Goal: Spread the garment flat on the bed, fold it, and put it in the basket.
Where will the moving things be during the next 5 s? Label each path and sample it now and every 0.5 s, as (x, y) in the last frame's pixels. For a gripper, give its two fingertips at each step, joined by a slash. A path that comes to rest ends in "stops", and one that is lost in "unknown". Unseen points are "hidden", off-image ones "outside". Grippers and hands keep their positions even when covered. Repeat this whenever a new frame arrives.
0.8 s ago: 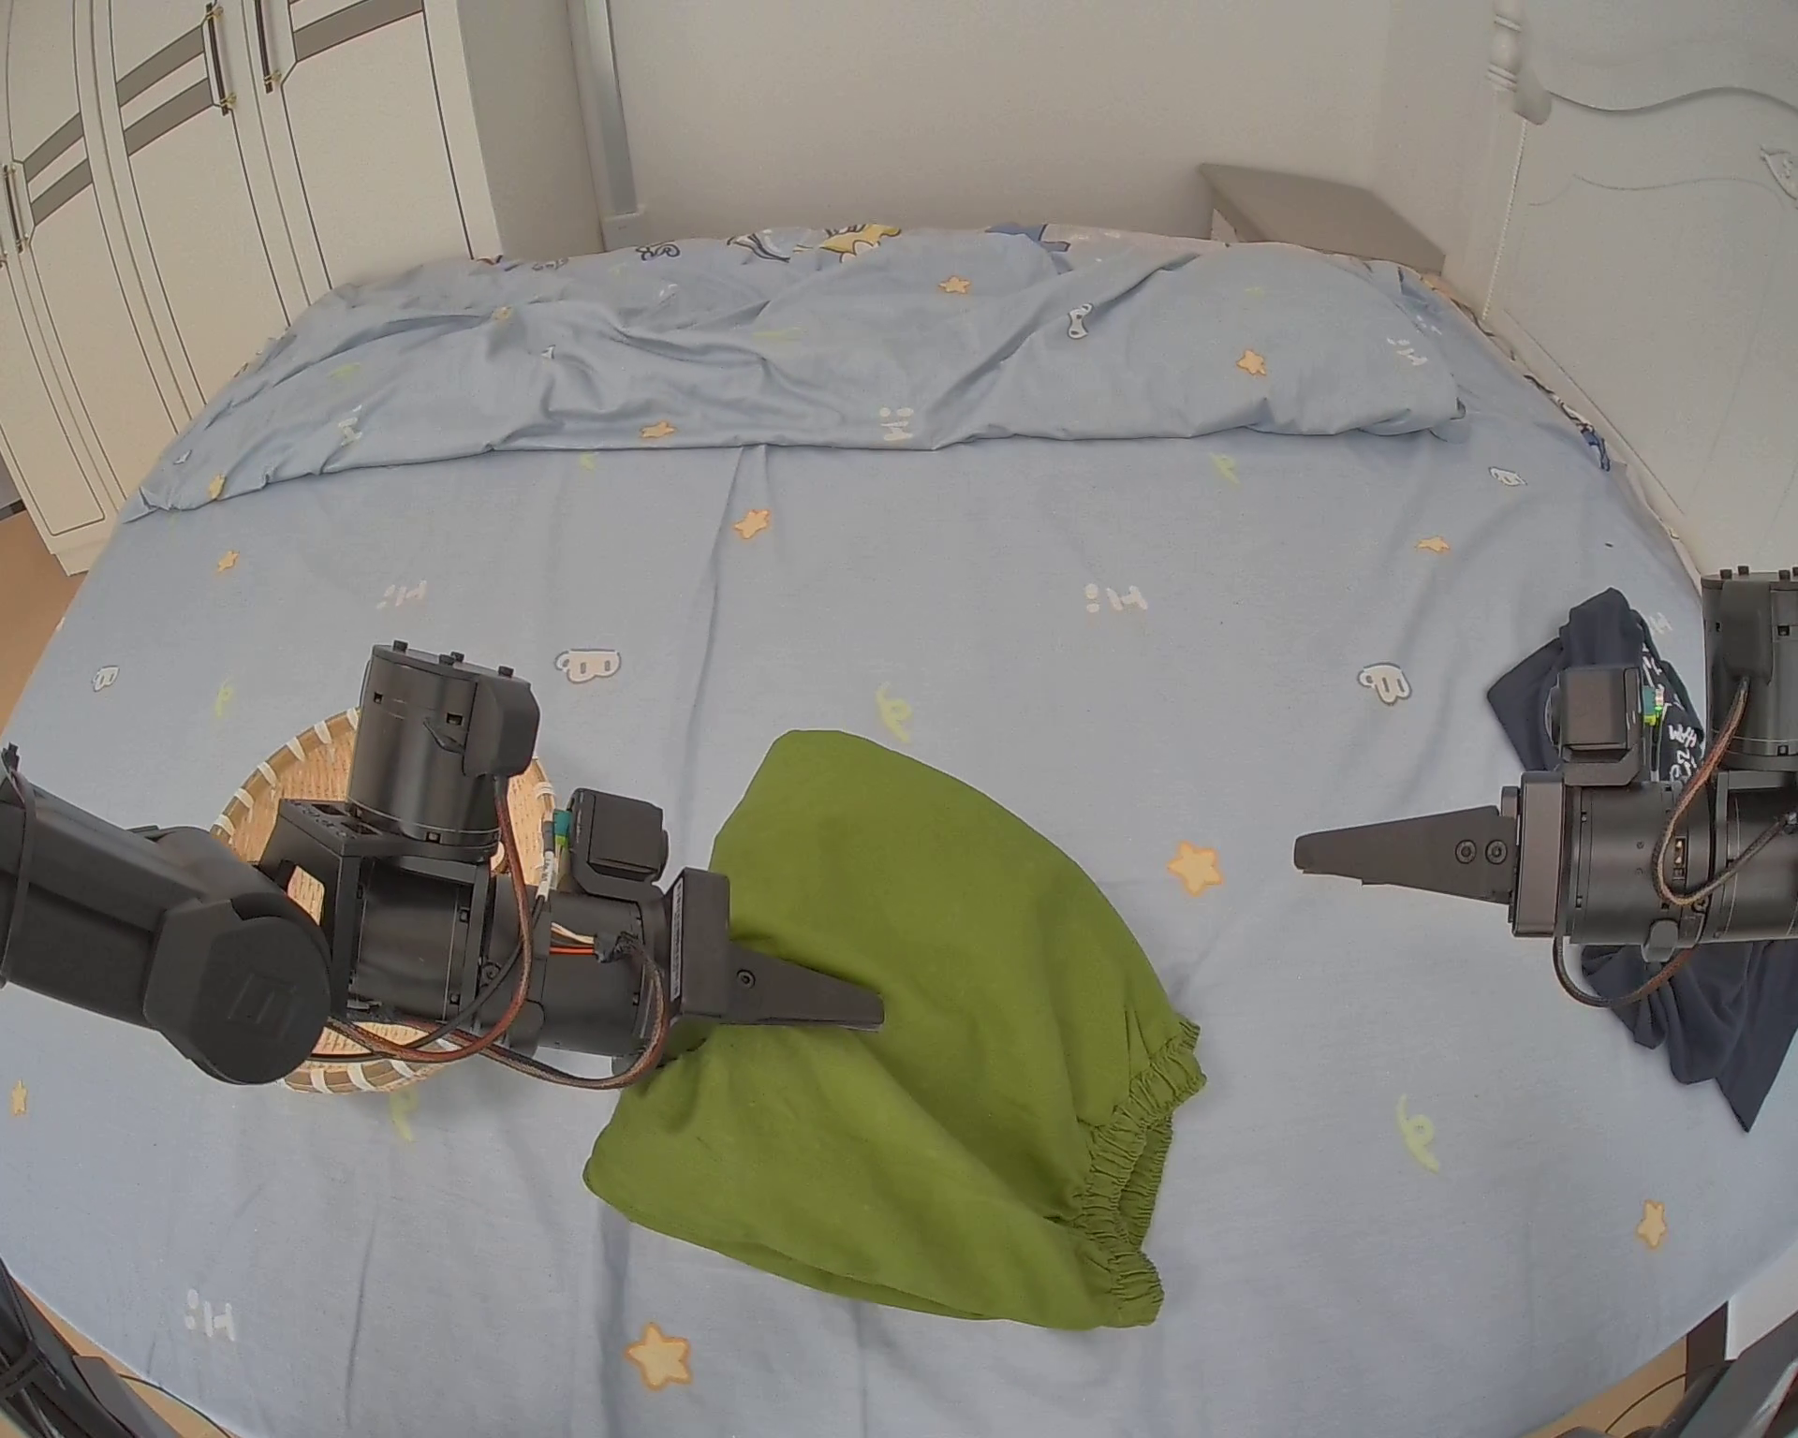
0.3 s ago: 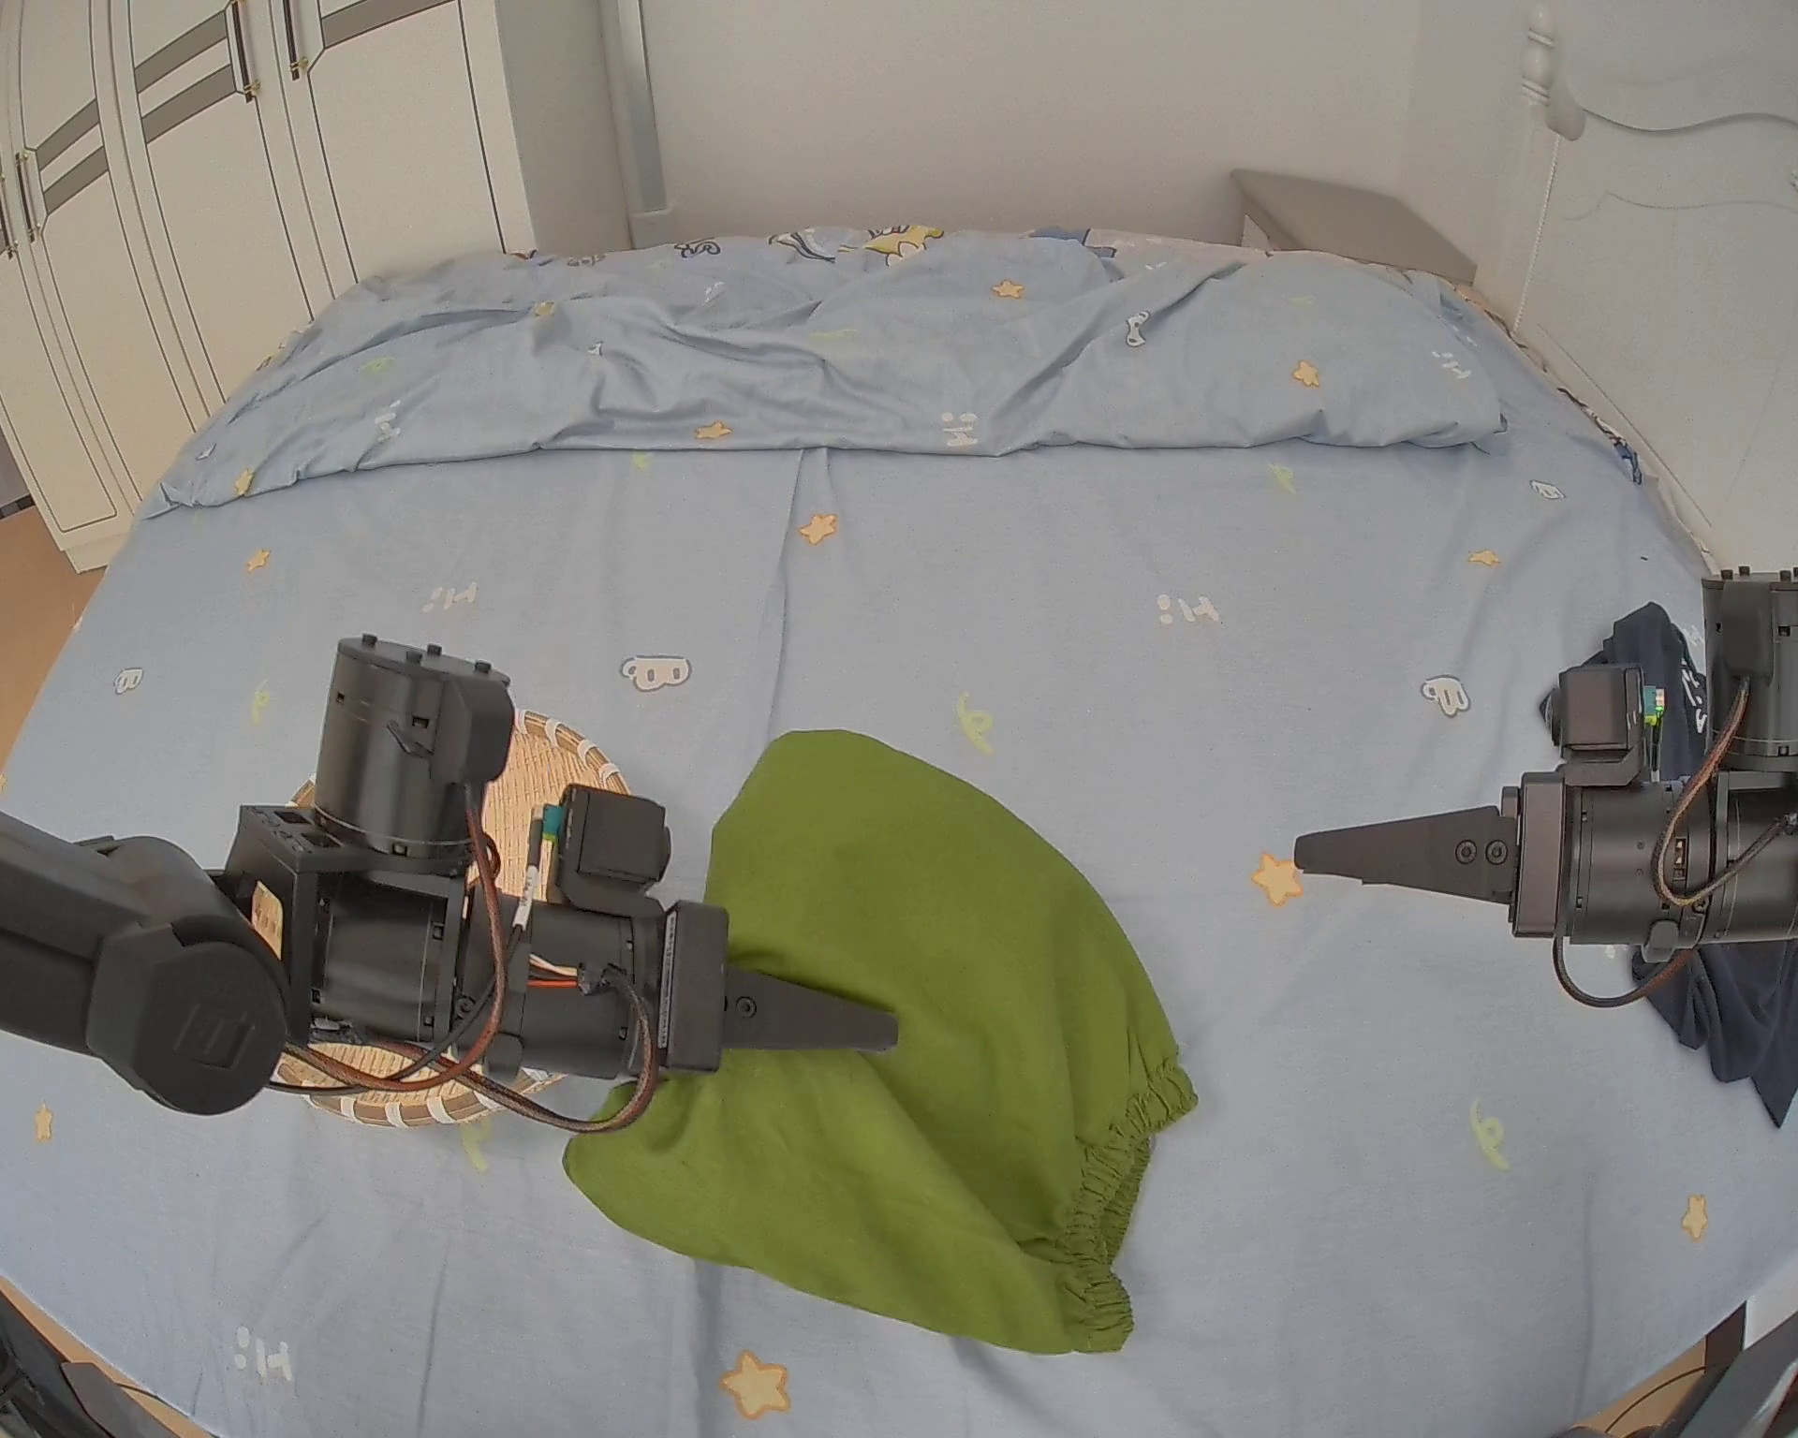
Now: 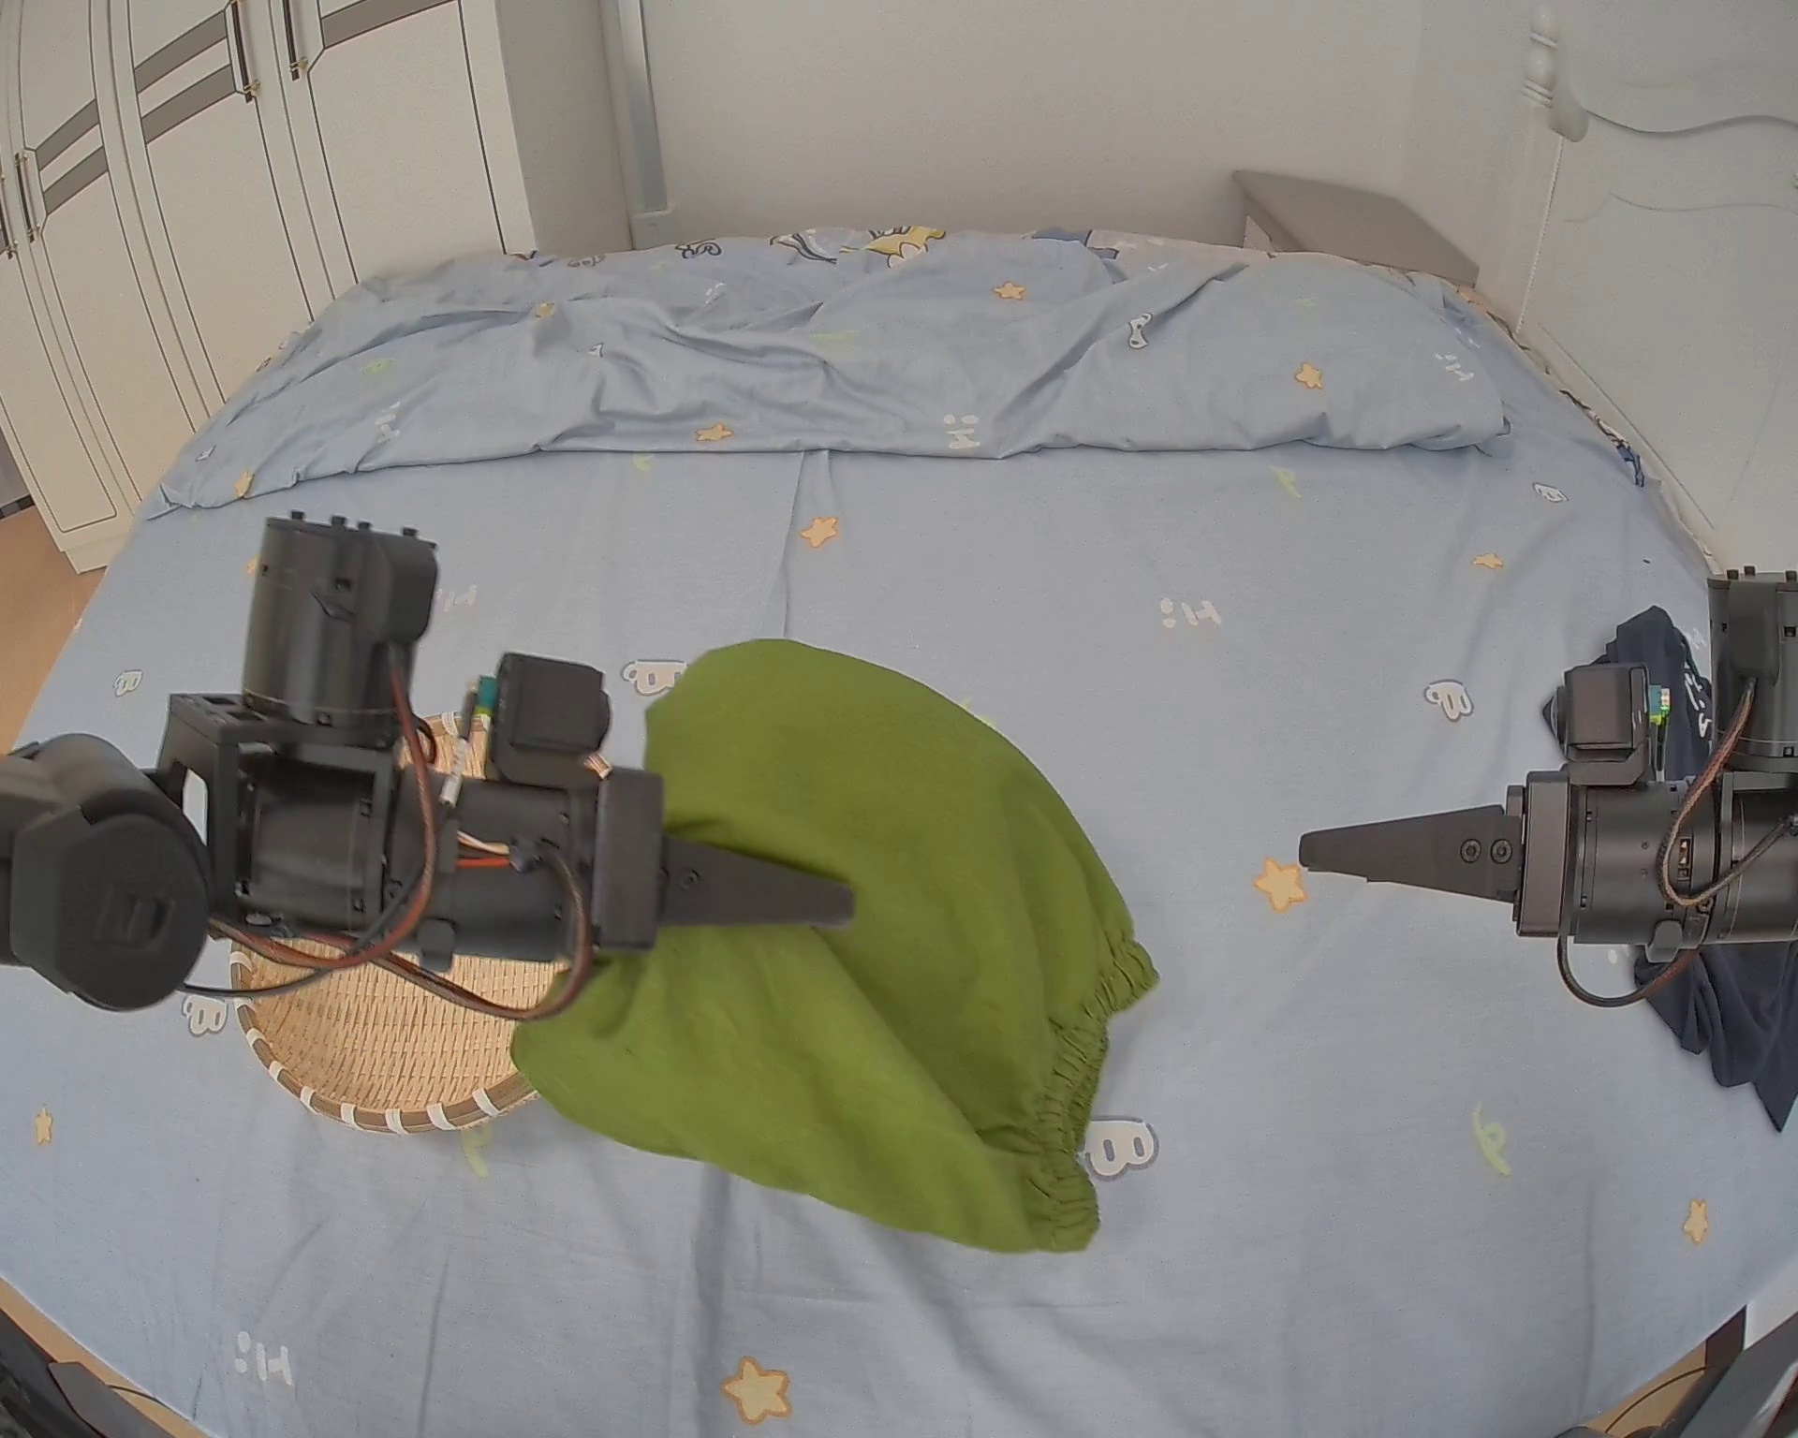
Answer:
green shorts: (843, 944) (646, 730) (483, 770) (473, 840) (471, 868) stops
robot's left gripper: (824, 885)/(836, 882) (573, 619)/(581, 612) (383, 663)/(389, 656) (355, 890)/(362, 882) (401, 932)/(409, 925) (360, 928)/(429, 876) (252, 883)/(336, 839) (149, 849)/(234, 816) (94, 1133)/(170, 1236) (95, 1259)/(178, 1340) (55, 1238)/(147, 1257)
robot's right gripper: (1297, 855)/(1358, 863) (1299, 850)/(1359, 859) (1295, 851)/(1355, 859) (1284, 879)/(1343, 879) (1278, 895)/(1338, 889) (1272, 906)/(1334, 899) (1272, 910)/(1333, 901) (1359, 963)/(1428, 915) (1547, 1218)/(1605, 1104) (1613, 1292)/(1673, 1175) (1610, 1341)/(1683, 1238)

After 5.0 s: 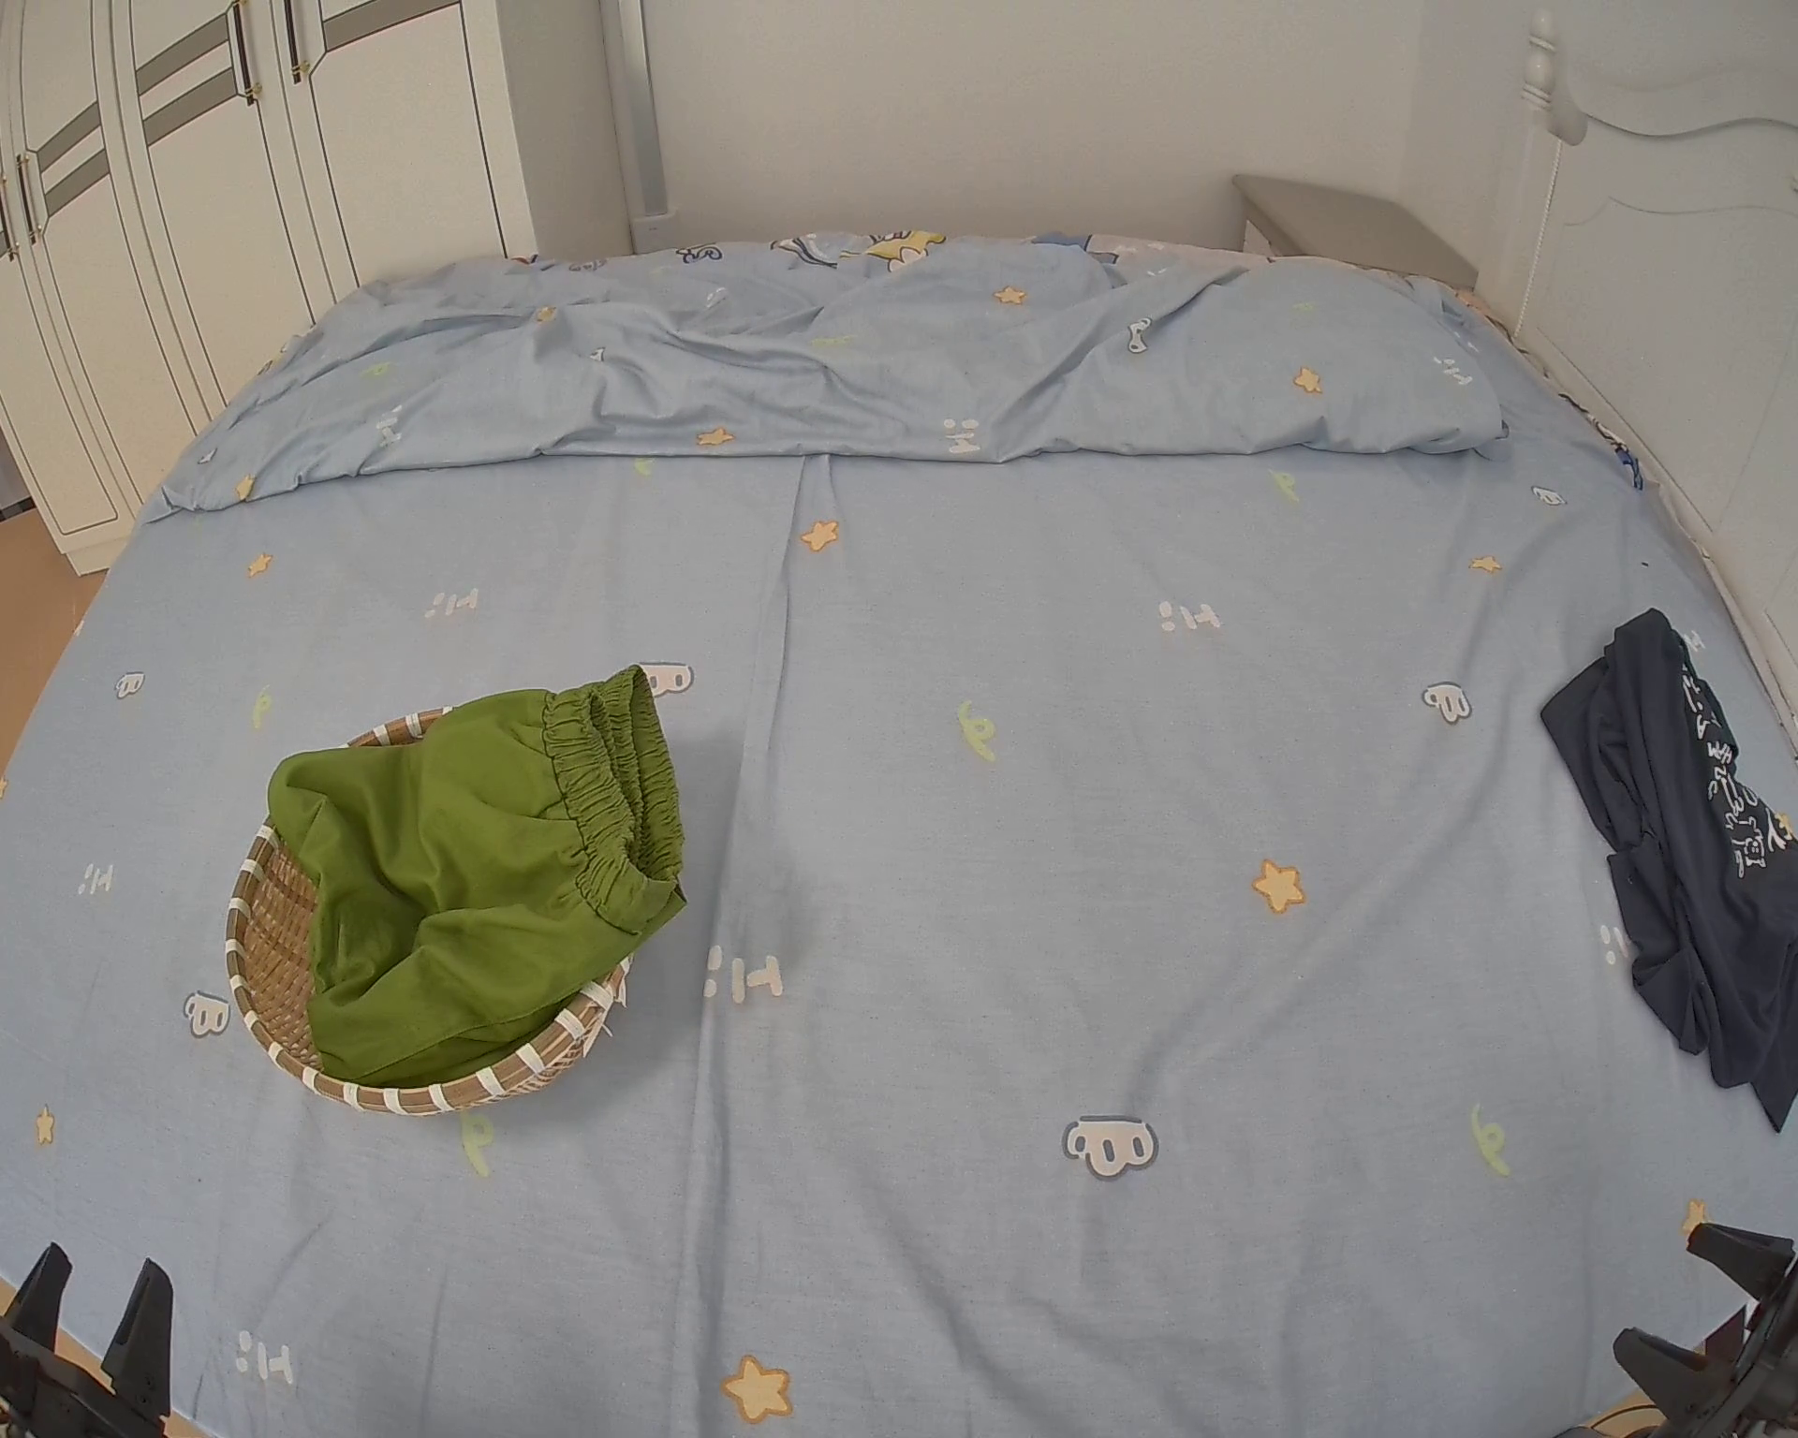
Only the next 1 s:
robot's left gripper: (55, 1238)/(147, 1257) (51, 1195)/(164, 1241) (62, 1199)/(179, 1252)
robot's right gripper: (1610, 1341)/(1683, 1238) (1736, 1151)/outside (1690, 1207)/(1786, 1134)

